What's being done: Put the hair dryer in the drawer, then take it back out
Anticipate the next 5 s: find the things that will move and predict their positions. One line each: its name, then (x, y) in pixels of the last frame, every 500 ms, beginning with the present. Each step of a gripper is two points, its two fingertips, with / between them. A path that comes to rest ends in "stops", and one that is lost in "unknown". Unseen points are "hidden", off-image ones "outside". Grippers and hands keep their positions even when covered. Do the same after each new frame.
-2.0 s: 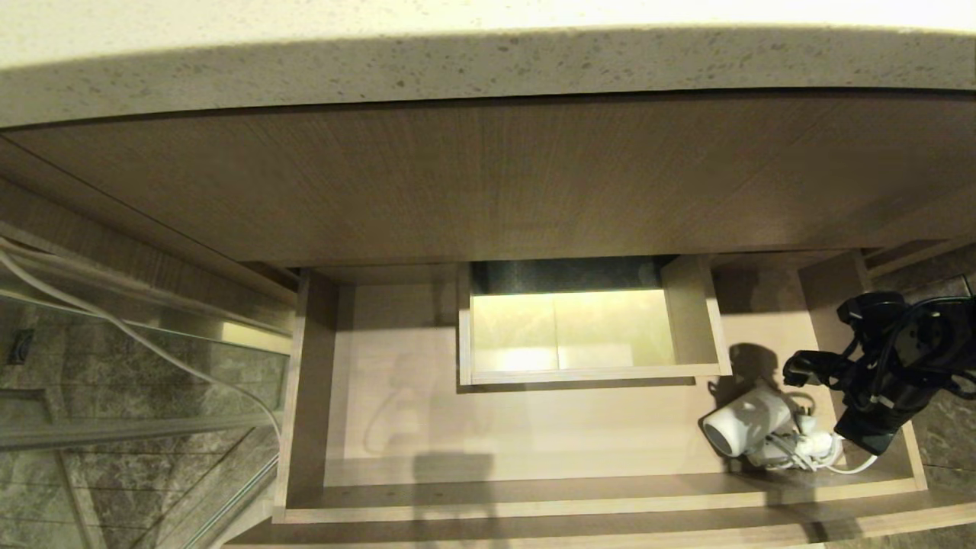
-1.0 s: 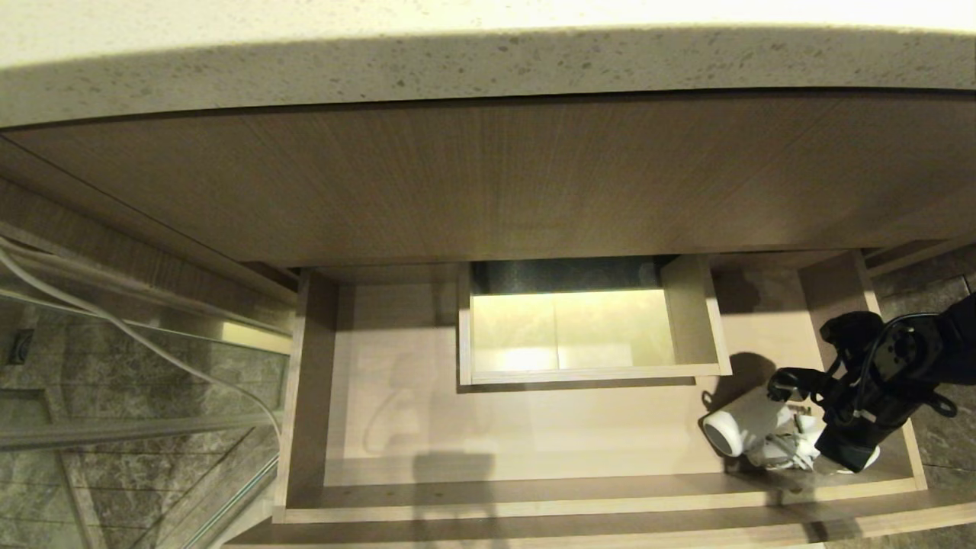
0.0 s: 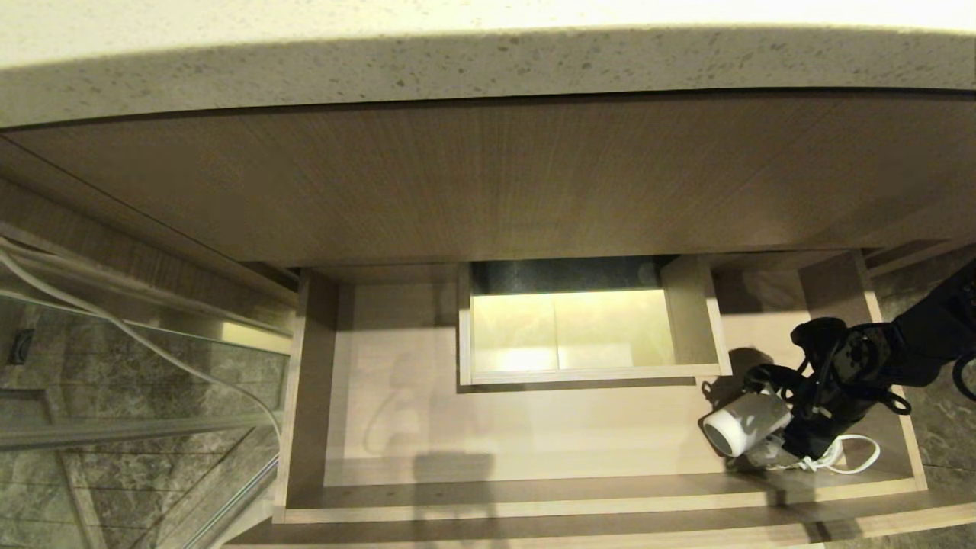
white hair dryer: (769, 432) (769, 432) (767, 433) (767, 433) (767, 433) (764, 421) (761, 408) (758, 394) (762, 384) (768, 375) (779, 377)
robot's right gripper: (781, 464)/(810, 423) (773, 459)/(805, 419) (764, 452)/(796, 413) (763, 454)/(795, 415) (765, 448)/(791, 416) (774, 427)/(779, 421) (774, 410)/(776, 408) (777, 395)/(779, 392) (785, 379)/(788, 376) (792, 368)/(795, 365) (808, 369)/(810, 366)

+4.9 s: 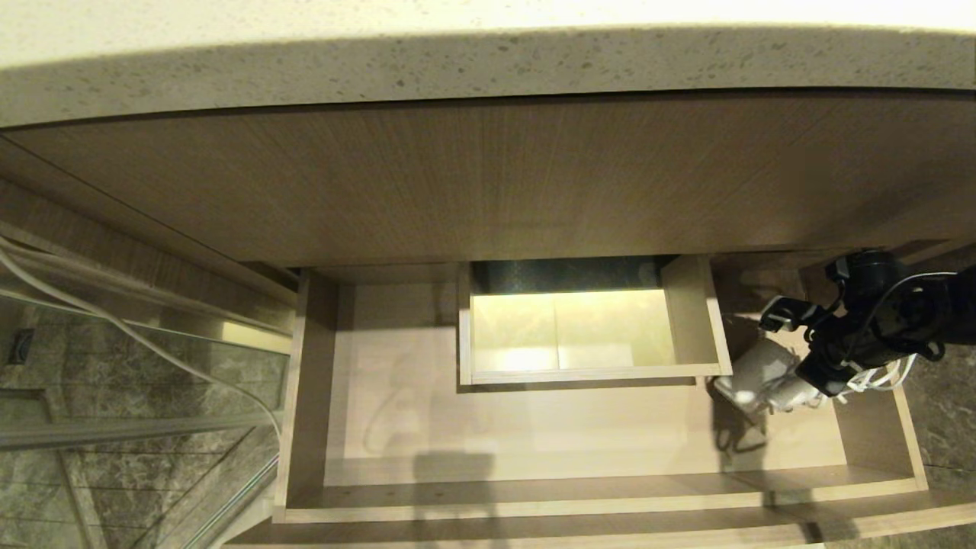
white hair dryer: (778, 378) (788, 368) (796, 361) (821, 363) (843, 369) (866, 362) (888, 355) (911, 350) (940, 333) (963, 329) hidden
robot's right gripper: (806, 370)/(808, 367) (821, 364)/(823, 362) (838, 361)/(840, 359) (868, 360)/(870, 358) (900, 366)/(902, 363) (927, 364)/(930, 361) (955, 355)/(958, 352) outside outside outside outside

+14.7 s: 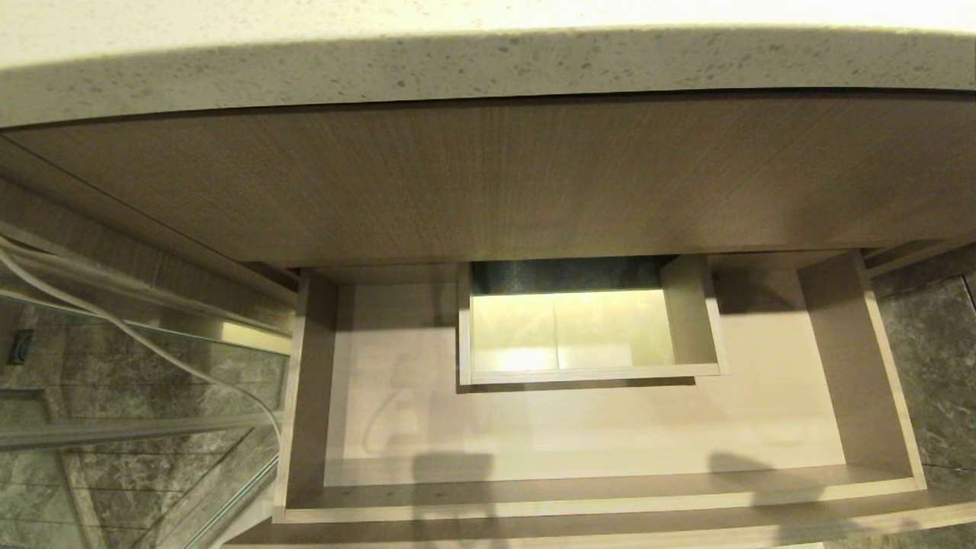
robot's right gripper: outside outside outside (907, 493)/(908, 493) outside outside outside outside outside (967, 541)/(969, 541) (964, 521)/(966, 521)

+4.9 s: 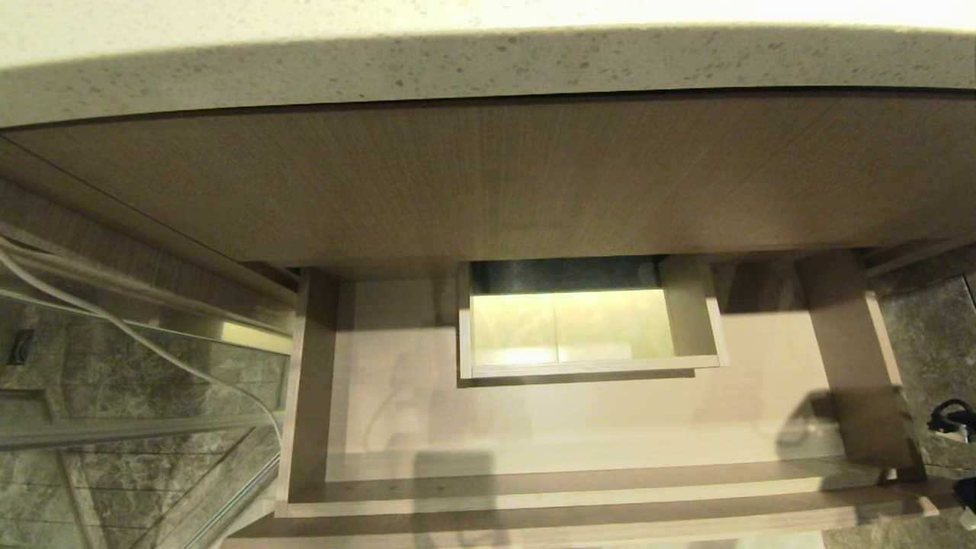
light wooden drawer: (592, 396) (590, 369) (588, 342) (587, 315) (586, 293) (586, 293) (586, 307) (588, 336) (590, 375) (590, 361) (586, 307)
robot's right gripper: (964, 524)/(966, 524) (954, 496)/(955, 496) (938, 452)/(940, 452) (922, 401)/(923, 400) (915, 381)/(917, 380) (922, 363)/(924, 362) (944, 383)/(945, 382) (953, 442)/(955, 441) (959, 482)/(960, 481) (944, 458)/(945, 456) (932, 384)/(934, 383)

